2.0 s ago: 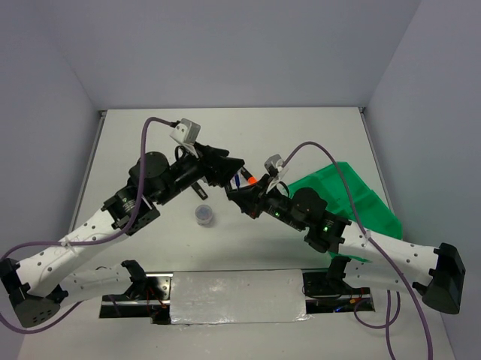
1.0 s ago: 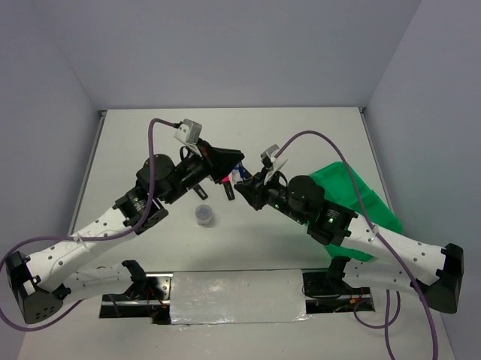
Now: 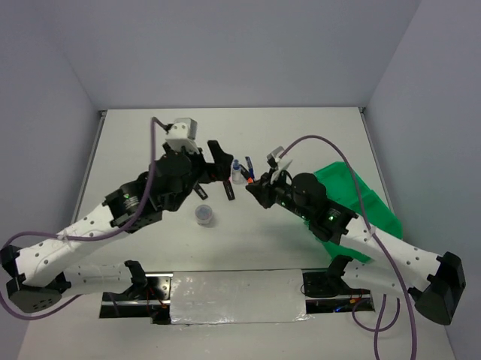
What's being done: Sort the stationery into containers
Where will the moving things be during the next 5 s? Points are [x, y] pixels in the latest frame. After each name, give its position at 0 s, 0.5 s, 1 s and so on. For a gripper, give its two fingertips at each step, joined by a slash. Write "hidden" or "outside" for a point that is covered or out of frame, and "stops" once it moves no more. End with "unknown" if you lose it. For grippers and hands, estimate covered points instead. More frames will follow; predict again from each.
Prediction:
blue pen: [251, 173] [302, 178] [312, 202] stops
robot's left gripper: [202, 155]/[231, 155] [149, 169]/[178, 166] [162, 177]/[191, 176] [163, 176]/[192, 175] [161, 177]/[190, 177] [162, 176]/[191, 177] [164, 177]/[193, 177] [150, 181]/[177, 173] [141, 191]/[170, 187] [147, 191]/[175, 189] [149, 192]/[177, 190]
robot's right gripper: [247, 184]/[248, 184] [305, 179]/[306, 179] [311, 186]/[313, 186] [314, 192]/[316, 192] [315, 197]/[316, 198] [313, 202]/[320, 204] [309, 191]/[322, 193] [266, 175]/[283, 171] [229, 167]/[245, 159] [228, 164]/[238, 159] [233, 166]/[237, 164]

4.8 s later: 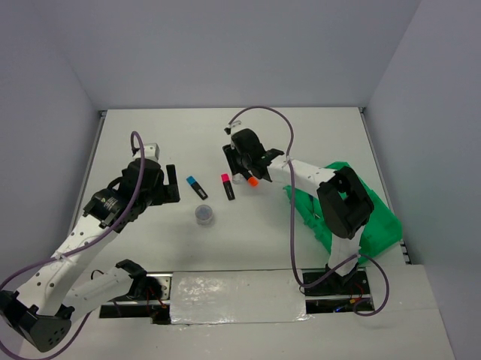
small clear bottle with blue cap: [236, 172] [235, 169] [310, 167] [339, 175] hidden hidden hidden hidden hidden hidden [340, 183]
orange-capped highlighter: [247, 175] [247, 175] [247, 175] [247, 175] [247, 175] [247, 175] [247, 175] [247, 175] [249, 179] [279, 167] hidden
robot's left gripper: [148, 191]/[176, 189] [149, 192]/[177, 190] [147, 191]/[175, 189] [149, 191]/[177, 189] [150, 190]/[177, 189] [150, 190]/[177, 188] [131, 195]/[160, 188] stops
robot's right gripper: [231, 166]/[240, 162] [232, 162]/[237, 159] [313, 141]/[319, 142] [350, 163]/[355, 165] [344, 172]/[349, 174] [339, 165]/[355, 173] [272, 153]/[296, 152] [242, 175]/[260, 166] [249, 178]/[252, 176] [256, 175]/[261, 173] [350, 180]/[356, 184]

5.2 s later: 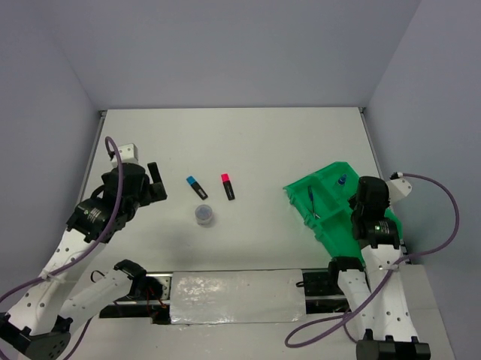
pink-capped highlighter: [228, 187] [228, 187] [228, 187] [228, 187] [228, 187] [228, 187] [229, 186] [231, 186] [278, 182] [345, 175] hidden
robot's left gripper: [132, 191]/[161, 185] [135, 190]/[164, 184] [138, 189]/[166, 184] [140, 189]/[168, 186] [140, 189]/[169, 186] [123, 195]/[152, 185] [113, 195]/[141, 182] [116, 192]/[143, 180] [118, 191]/[145, 180] [120, 190]/[147, 179] [123, 189]/[150, 180]
robot's right gripper: [360, 196]/[365, 201] [370, 212]/[374, 218] [370, 211]/[374, 217] [367, 209]/[371, 215] [361, 197]/[372, 214] [287, 166]/[312, 168] [222, 172]/[245, 166] [223, 183]/[233, 180] [234, 183]/[240, 181] [355, 172]/[360, 178] [390, 203]/[392, 210]

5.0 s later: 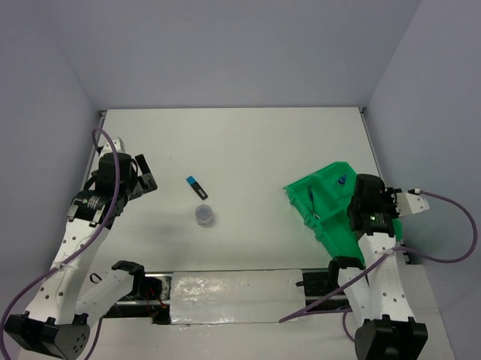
blue-capped highlighter: [197, 187] [197, 187] [197, 187] [197, 187] [197, 187] [198, 187] [232, 143] hidden hidden hidden hidden
robot's left gripper: [123, 189]/[150, 179] [125, 190]/[152, 181] [126, 190]/[153, 181] [109, 198]/[135, 184] [100, 200]/[126, 184] [104, 197]/[131, 182] [109, 194]/[135, 180] [114, 191]/[140, 179] [118, 190]/[145, 179] stops
robot's right gripper: [390, 203]/[392, 209] [384, 205]/[386, 212] [368, 180]/[383, 203] [227, 149]/[254, 144] [190, 191]/[207, 179] [194, 185]/[194, 184] [221, 142]/[228, 140] [365, 186]/[368, 192] [385, 208]/[385, 215] [386, 196]/[386, 222] [347, 148]/[368, 167]

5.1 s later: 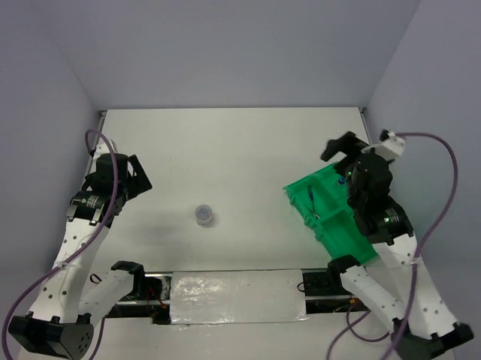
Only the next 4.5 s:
small round clear jar: [204, 214] [204, 214] [203, 215] hidden hidden hidden [342, 241] stops
robot's left gripper: [116, 192]/[143, 180] [101, 199]/[128, 183] [105, 198]/[132, 183] [106, 197]/[133, 182] [109, 195]/[136, 181] [116, 192]/[143, 180] [118, 191]/[144, 179] [119, 191]/[146, 180] [109, 181]/[137, 169] [70, 198]/[102, 181]
robot's right gripper: [329, 141]/[353, 155] [210, 212]/[230, 197] [190, 215]/[208, 199] [199, 220]/[211, 209] [307, 186]/[325, 190] [343, 211]/[355, 226] [341, 228]/[351, 244] [335, 215]/[352, 237] [366, 172]/[397, 184] [393, 212]/[428, 218]

